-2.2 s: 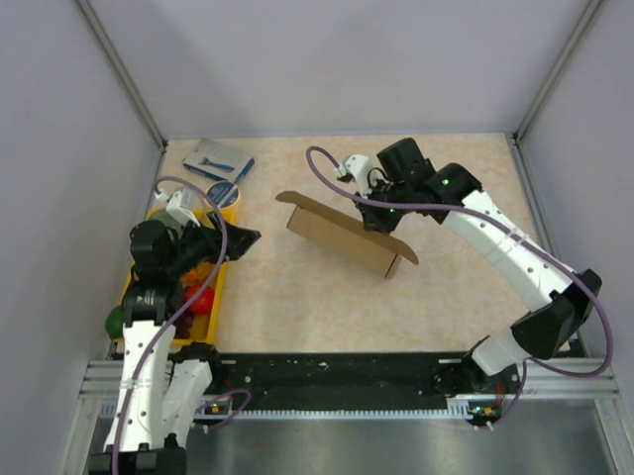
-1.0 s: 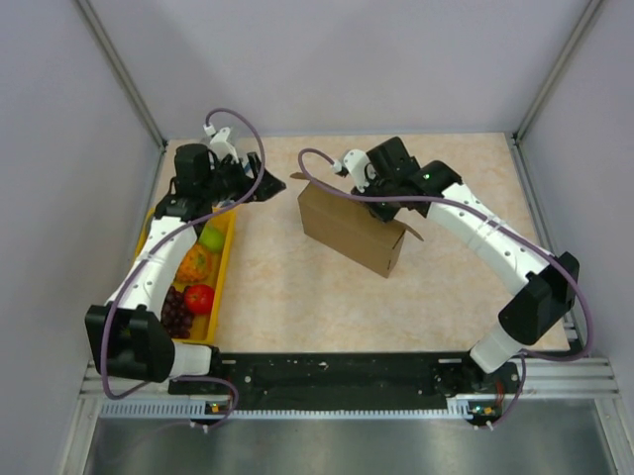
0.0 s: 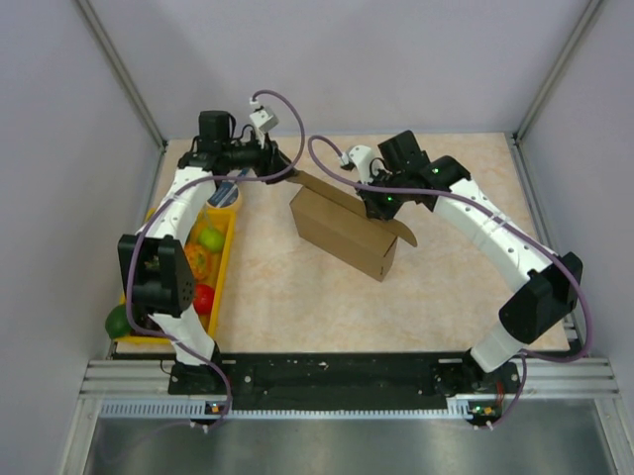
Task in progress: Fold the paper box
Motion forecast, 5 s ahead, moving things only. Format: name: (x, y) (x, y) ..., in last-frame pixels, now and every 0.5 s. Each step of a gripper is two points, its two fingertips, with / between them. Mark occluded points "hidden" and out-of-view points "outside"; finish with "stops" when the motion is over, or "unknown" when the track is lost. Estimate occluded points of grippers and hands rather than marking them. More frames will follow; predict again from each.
robot's left gripper: (291, 163)/(298, 173) (294, 177)/(296, 180) (291, 198)/(291, 198) (290, 199)/(290, 199) (287, 191)/(294, 194) (292, 191)/(299, 195) (292, 195)/(294, 196) (297, 198)/(297, 198) (298, 200)/(298, 200) stops
robot's right gripper: (368, 215)/(369, 215) (368, 215)/(368, 215) (373, 219)/(397, 207) (404, 234)/(418, 229) (405, 236)/(416, 232) (409, 240)/(421, 235) (413, 241)/(420, 238) (411, 241)/(411, 241) (409, 242)/(409, 242) stops

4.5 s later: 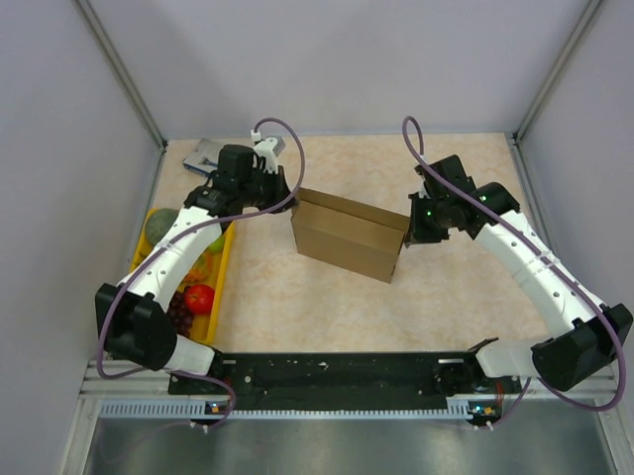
robot's left gripper: (297, 203)/(297, 203) (298, 204)/(298, 204) (297, 205)/(297, 205) (297, 206)/(297, 206) (298, 208)/(298, 208) (298, 212)/(298, 212) (297, 213)/(297, 213) (296, 214)/(296, 214) (276, 222)/(291, 224) (290, 202)/(293, 201) (285, 211)/(285, 211)
robot's right gripper: (407, 240)/(408, 240) (406, 237)/(406, 237) (405, 236)/(405, 236) (407, 234)/(407, 234) (408, 233)/(408, 233) (401, 234)/(413, 235) (392, 184)/(398, 188) (369, 207)/(371, 211) stops

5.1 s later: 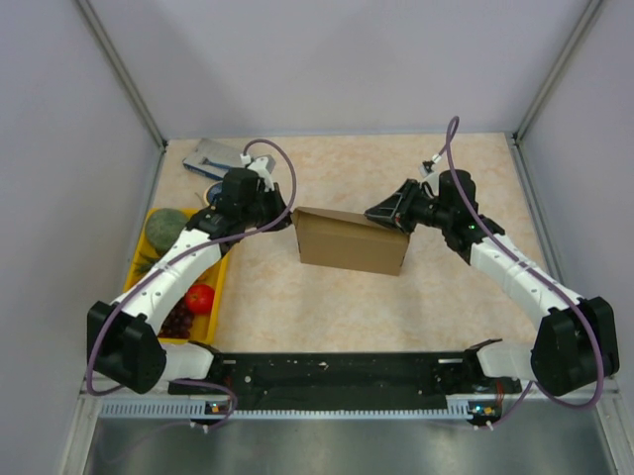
brown cardboard box: (353, 240) (354, 241) (356, 243) (357, 243) (363, 244) (359, 243) (360, 242) (363, 243) stops
robot's left gripper: (294, 219)/(294, 219) (285, 214)/(285, 214) (302, 209)/(302, 209) (286, 215)/(286, 215) (304, 227)/(304, 227) (290, 216)/(290, 216) (304, 233)/(304, 233) (293, 223)/(293, 223) (306, 231)/(306, 231) (282, 224)/(282, 224) (287, 227)/(287, 227)
robot's right gripper: (367, 212)/(369, 215) (366, 212)/(369, 215) (367, 213)/(369, 216) (366, 213)/(369, 216) (366, 213)/(368, 216) (358, 210)/(360, 213) (317, 209)/(319, 212) (308, 198)/(310, 201) (301, 215)/(302, 216) (301, 224)/(302, 225) (300, 224)/(301, 224)

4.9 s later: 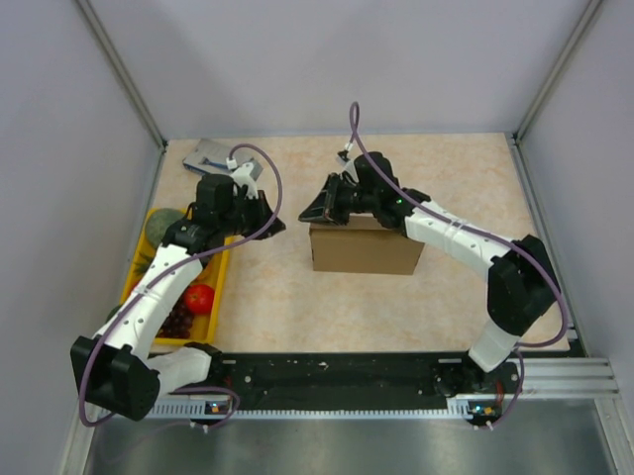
brown cardboard box: (368, 243) (369, 244) (370, 245) (374, 248) (376, 248) (377, 247) stops
robot's left gripper: (284, 226)/(284, 226) (307, 239)/(307, 239) (306, 233)/(306, 233) (317, 239)/(317, 239) (316, 236)/(316, 236) (295, 229)/(295, 229) (312, 242)/(312, 242) (325, 243)/(325, 243) (311, 224)/(320, 226) (312, 215)/(325, 211) (322, 229)/(332, 224)
robot's right gripper: (299, 218)/(300, 219) (310, 218)/(311, 219) (309, 219)/(310, 220) (308, 228)/(309, 228) (313, 221)/(313, 221) (313, 221)/(314, 222) (342, 216)/(343, 217) (320, 241)/(321, 241) (367, 197)/(372, 200) (431, 221)/(446, 236) (432, 230)/(440, 242)

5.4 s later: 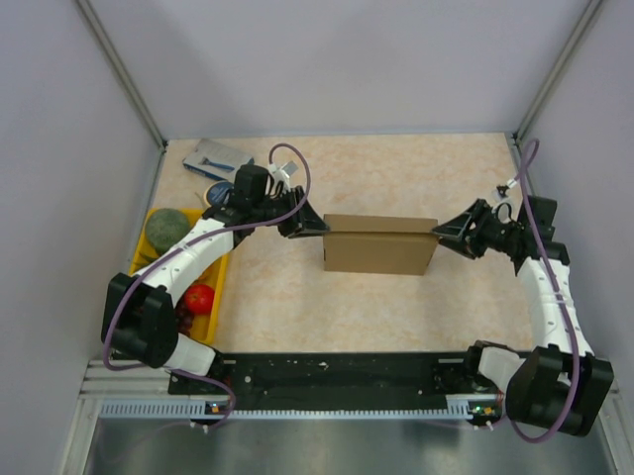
robot's left gripper: (323, 232)/(330, 229) (324, 229)/(328, 228) (323, 231)/(327, 229) (320, 232)/(329, 229) (324, 231)/(326, 230) (316, 233)/(327, 230) (316, 233)/(327, 229) (314, 227)/(319, 226) (322, 232)/(328, 229) (328, 229)/(335, 227) (308, 225)/(318, 222)
robot's right gripper: (433, 230)/(439, 239) (435, 231)/(439, 236) (434, 231)/(437, 236) (432, 230)/(438, 239) (433, 232)/(436, 236) (434, 223)/(440, 231) (435, 225)/(439, 231) (432, 212)/(445, 222) (429, 220)/(440, 230) (422, 224)/(432, 232) (422, 223)/(436, 232)

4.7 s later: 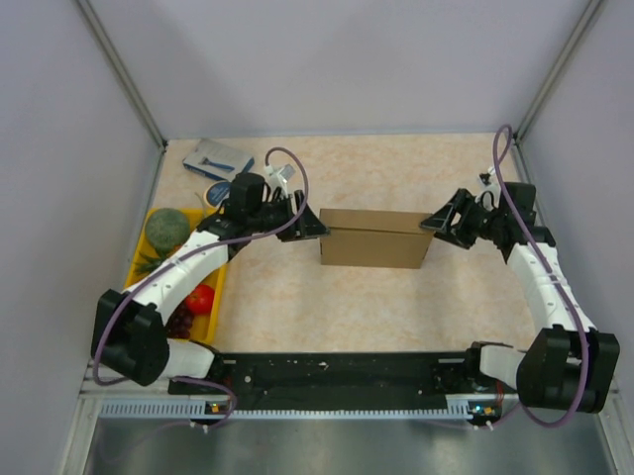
robot's left gripper: (317, 234)/(329, 231) (313, 227)/(322, 224) (318, 223)/(325, 220) (319, 224)/(323, 223) (317, 226)/(320, 226) (308, 212)/(322, 210) (306, 220)/(318, 216) (309, 229)/(319, 225) (292, 217)/(298, 215) (304, 226)/(304, 226) (314, 227)/(314, 227)
robot's right gripper: (421, 224)/(434, 234) (423, 224)/(435, 232) (420, 224)/(430, 231) (420, 223)/(429, 230) (419, 223)/(428, 230) (418, 224)/(427, 230) (418, 224)/(427, 231) (419, 222)/(429, 229) (402, 193)/(418, 195) (323, 210)/(323, 210) (310, 210)/(310, 211)

